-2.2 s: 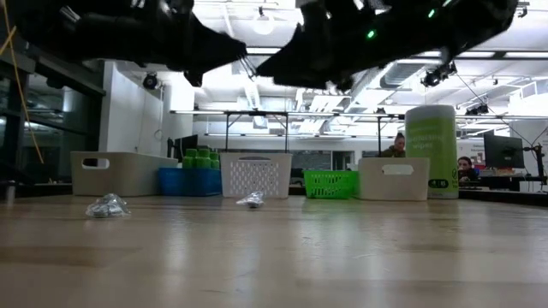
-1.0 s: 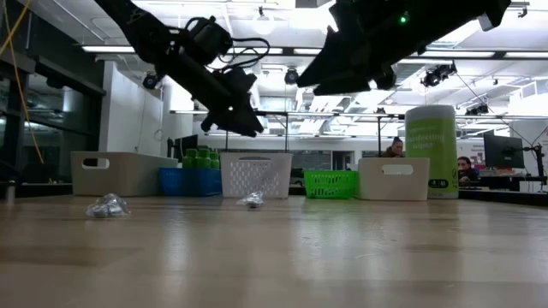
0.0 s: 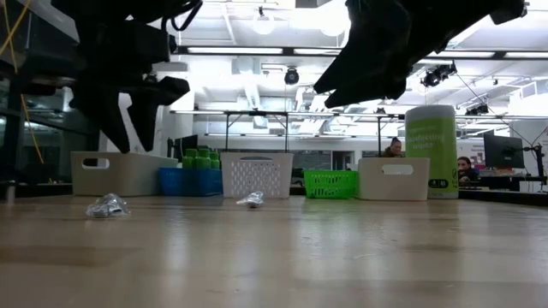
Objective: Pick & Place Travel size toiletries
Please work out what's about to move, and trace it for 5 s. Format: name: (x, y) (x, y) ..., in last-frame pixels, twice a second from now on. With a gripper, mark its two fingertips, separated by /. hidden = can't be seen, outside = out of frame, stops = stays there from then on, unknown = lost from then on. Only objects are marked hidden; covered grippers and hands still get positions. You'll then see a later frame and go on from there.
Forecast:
crinkled plastic-wrapped toiletry: (108, 206) (108, 206) (106, 206) (164, 175) (241, 121) (265, 110) hidden hidden hidden hidden hidden
robot's left gripper: (148, 151)/(127, 153) (145, 181)/(98, 184) (116, 217)/(78, 219) (113, 204)/(102, 204) (245, 122)/(244, 124) (256, 129)/(259, 129) (253, 139)/(264, 136) (233, 150)/(247, 142) (236, 176)/(259, 172) (244, 197)/(269, 193) (235, 207)/(260, 205)
robot's right gripper: (315, 92)/(326, 105) (315, 91)/(325, 105) (316, 92)/(325, 106) (318, 94)/(327, 109) (317, 92)/(326, 107) (317, 92)/(325, 107) (316, 91)/(325, 106) (318, 95)/(329, 112) (321, 87)/(335, 106) (340, 58)/(352, 79) (345, 62)/(356, 82)

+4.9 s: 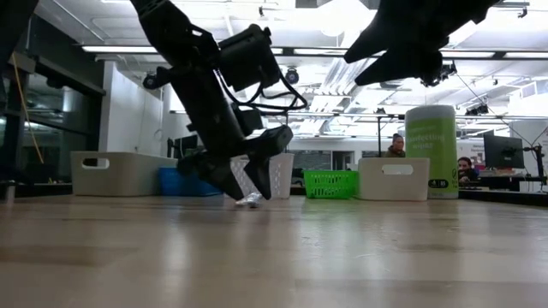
slim plastic-wrapped toiletry: (251, 200) (228, 199) (239, 170) (251, 141) (258, 123) hidden hidden hidden hidden hidden hidden
robot's left gripper: (239, 205)/(265, 202) (234, 210)/(245, 210) (230, 203)/(235, 204) (278, 106)/(281, 108) (272, 130)/(275, 130) (270, 139)/(278, 137) (243, 95)/(249, 91) (154, 62)/(150, 49) (143, 76)/(137, 65) (146, 86)/(139, 76) (139, 85)/(125, 74)
robot's right gripper: (345, 62)/(356, 82) (345, 62)/(356, 82) (345, 63)/(356, 82) (345, 63)/(356, 82) (349, 69)/(360, 87) (352, 73)/(363, 90) (363, 69)/(366, 92) outside/(395, 40) (450, 11)/(427, 45) (449, 37)/(425, 66) (451, 65)/(428, 92)

